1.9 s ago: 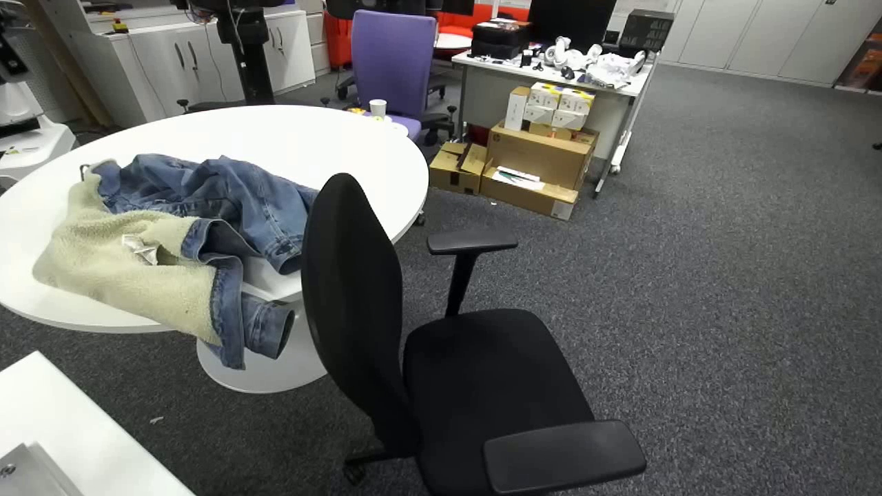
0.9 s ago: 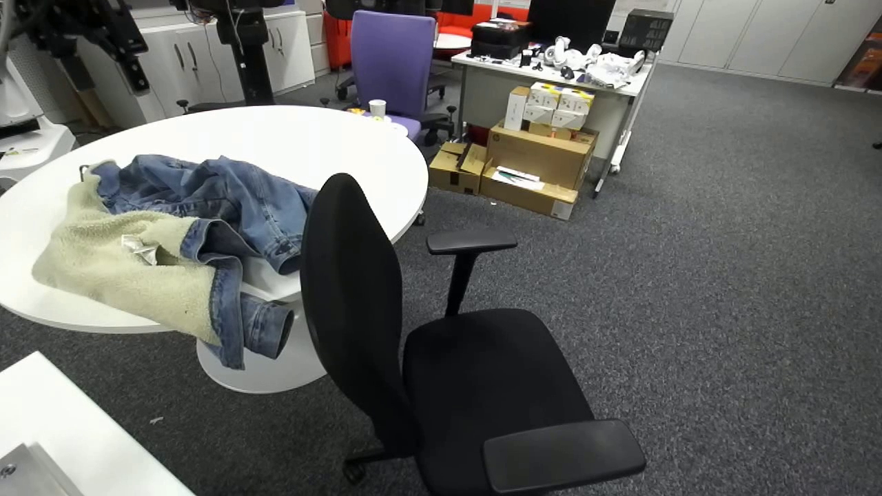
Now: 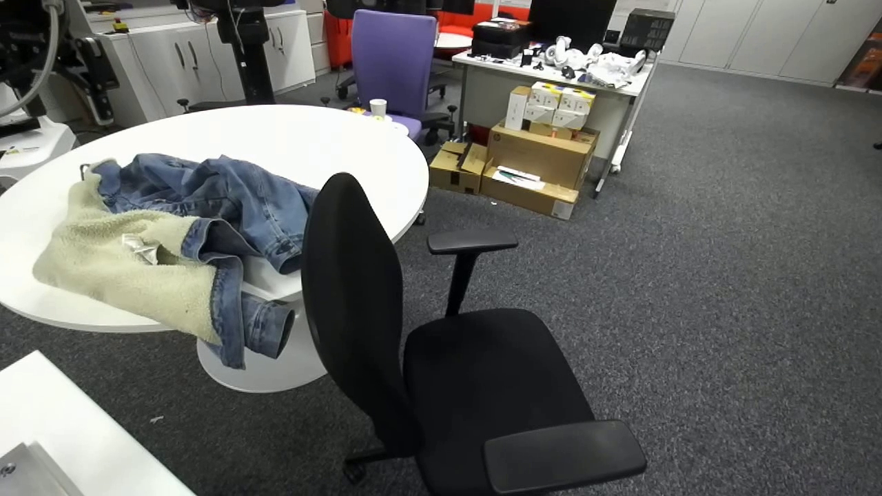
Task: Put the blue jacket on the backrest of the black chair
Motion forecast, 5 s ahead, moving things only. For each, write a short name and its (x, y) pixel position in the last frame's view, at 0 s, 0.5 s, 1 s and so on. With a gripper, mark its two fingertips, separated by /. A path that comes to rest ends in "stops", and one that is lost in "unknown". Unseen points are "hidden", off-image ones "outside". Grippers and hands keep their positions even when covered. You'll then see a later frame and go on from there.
gripper: (109, 123)/(46, 117) (124, 130)/(57, 118) (125, 140)/(59, 144) (114, 126)/(51, 137) (116, 126)/(53, 136) (152, 121)/(102, 138) (169, 152)/(126, 166) (143, 174)/(101, 186) (127, 176)/(89, 189) (124, 179)/(87, 191) (111, 191)/(75, 203)

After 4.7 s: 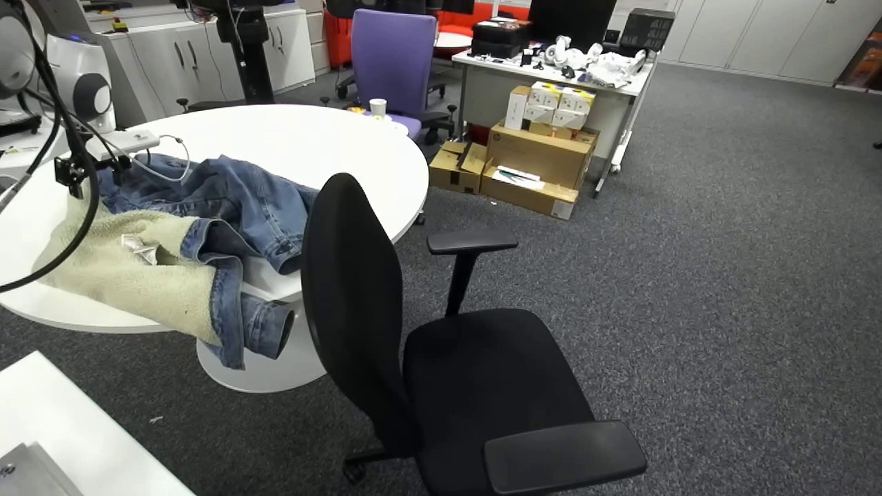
blue denim jacket with fleece lining: (179, 245) (179, 245) (181, 246) (186, 249) (205, 260) (216, 267) stops
gripper: (119, 185)/(82, 197) (109, 195)/(80, 206) (130, 197)/(121, 201) (185, 190)/(182, 192) (246, 185)/(243, 187) (263, 182)/(244, 195) (172, 159)/(138, 179) (158, 156)/(133, 177) (160, 158)/(135, 179) (182, 148)/(169, 172) (185, 159)/(176, 184)

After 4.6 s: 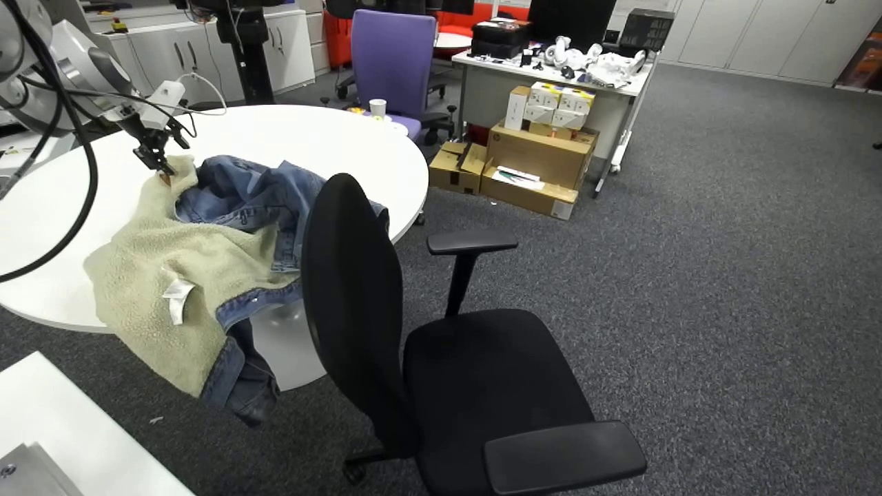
blue denim jacket with fleece lining: (216, 267) (216, 267) (216, 267) (216, 267) (216, 267) (216, 267) (216, 267) (216, 266) (213, 260) (207, 255) (197, 251)
gripper: (187, 148)/(175, 173) (183, 159)/(174, 184) (174, 142)/(167, 168) (173, 141)/(163, 167) (162, 141)/(152, 167) (167, 151)/(162, 163) (167, 158)/(166, 160) (164, 157)/(162, 159) (156, 128)/(154, 129) (145, 113)/(143, 114) (125, 94)/(122, 95)

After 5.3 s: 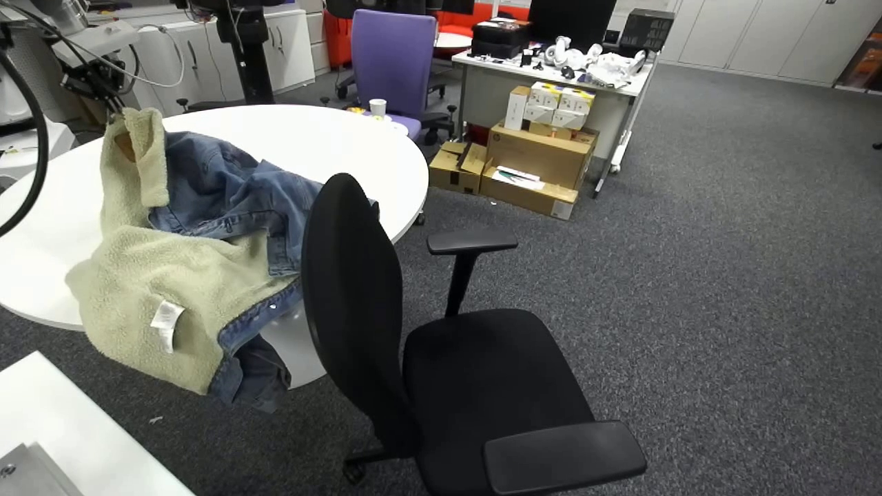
blue denim jacket with fleece lining: (196, 254) (194, 257) (190, 263) (184, 268) (170, 273) (169, 269) (171, 269) (171, 269) (171, 269) (170, 272) (167, 280)
gripper: (122, 109)/(119, 111) (108, 127)/(105, 128) (94, 142)/(91, 144) (99, 159)/(95, 160) (79, 140)/(74, 142) (88, 110)/(84, 112) (97, 110)/(93, 112) (98, 110)/(94, 112) (98, 111)/(94, 112) (94, 124)/(90, 126) (77, 136)/(72, 138)

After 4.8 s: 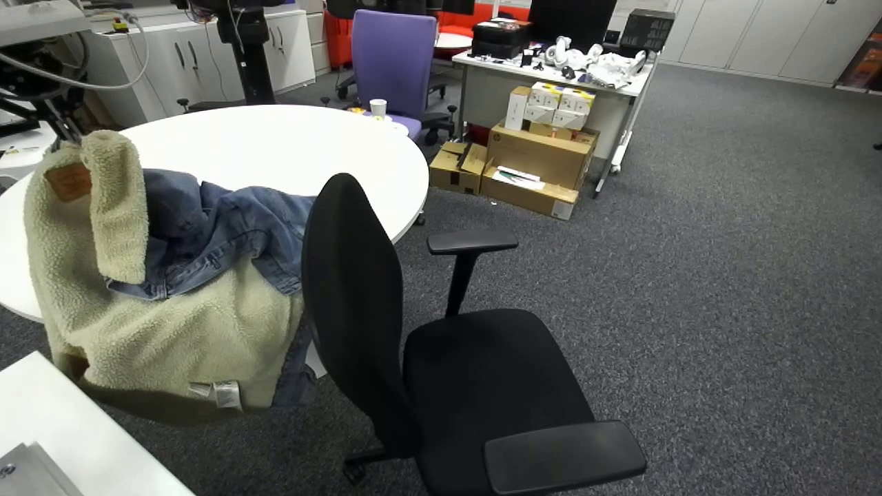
blue denim jacket with fleece lining: (170, 278) (164, 282) (152, 260) (140, 238) (130, 224) (124, 222) (141, 234) (197, 250) (201, 228) (194, 200) (197, 215)
gripper: (81, 138)/(77, 139) (84, 147)/(79, 149) (59, 115)/(53, 117) outside outside outside outside (165, 18)/(159, 20) outside outside outside

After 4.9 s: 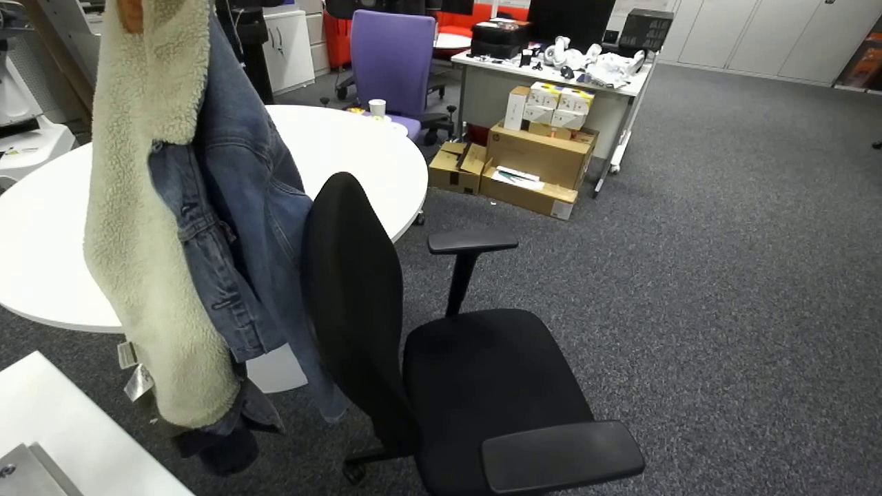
blue denim jacket with fleece lining: (203, 216) (163, 205) (171, 197) (183, 189) (200, 182) (224, 167) (258, 158) (310, 185) (325, 233) (316, 267) (314, 267)
gripper: outside outside outside outside outside outside outside outside (477, 114)/(472, 114) (458, 224)/(454, 223) (449, 215)/(445, 214)

